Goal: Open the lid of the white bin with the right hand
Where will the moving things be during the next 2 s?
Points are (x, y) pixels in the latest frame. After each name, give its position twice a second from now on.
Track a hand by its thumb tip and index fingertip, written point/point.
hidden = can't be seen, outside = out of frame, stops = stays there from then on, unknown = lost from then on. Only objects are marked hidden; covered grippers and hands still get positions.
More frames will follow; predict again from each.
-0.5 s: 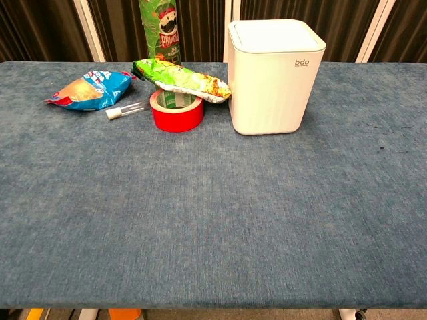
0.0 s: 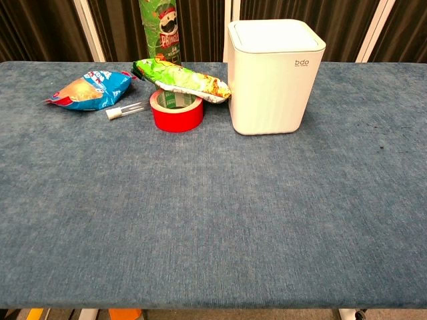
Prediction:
white bin lid: (275, 36) (275, 36) (271, 34) (273, 26) (267, 17)
right robot hand: outside (392, 59)/(360, 3) (302, 62)/(274, 39) (310, 57)/(278, 29) outside

